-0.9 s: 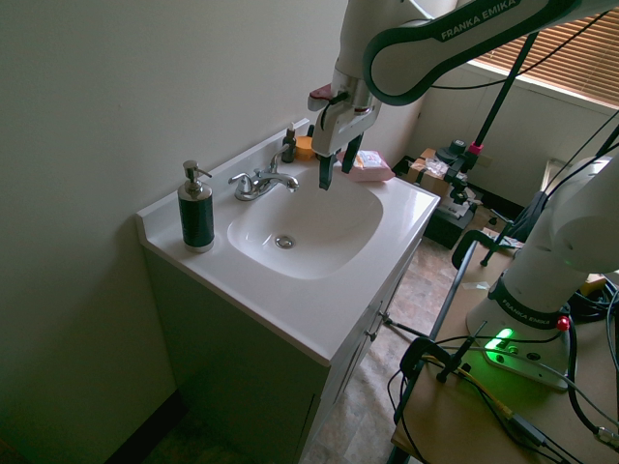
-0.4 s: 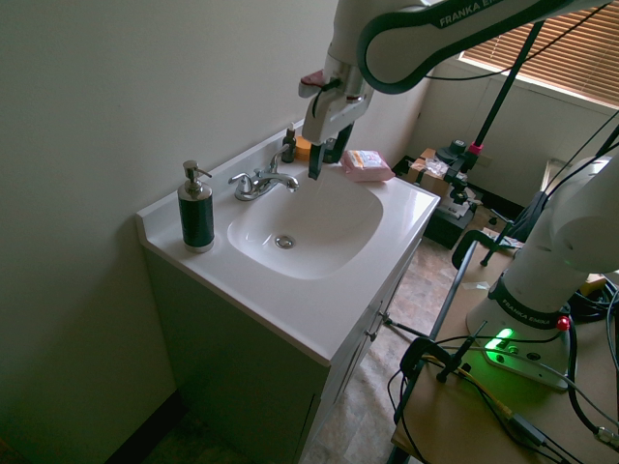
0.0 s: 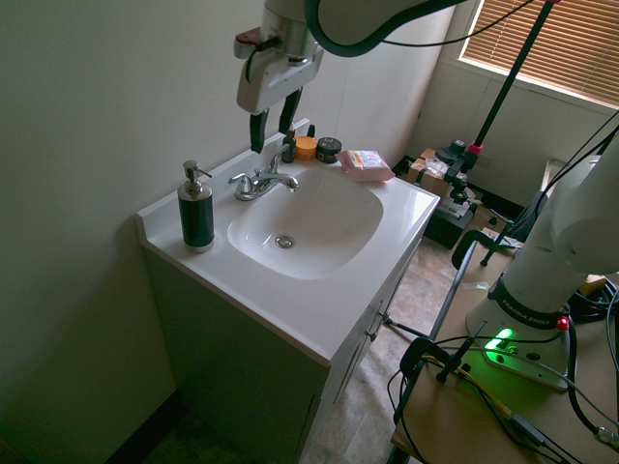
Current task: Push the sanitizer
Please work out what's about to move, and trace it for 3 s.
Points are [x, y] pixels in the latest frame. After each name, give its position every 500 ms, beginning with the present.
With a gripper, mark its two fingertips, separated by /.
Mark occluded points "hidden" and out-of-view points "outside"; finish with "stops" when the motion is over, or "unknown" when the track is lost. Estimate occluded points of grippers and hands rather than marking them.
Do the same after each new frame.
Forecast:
robot gripper: [256, 152]/[283, 132] [212, 147]/[239, 127] [194, 150]/[210, 140] [194, 158]/[200, 155] [193, 165]/[197, 163] stops

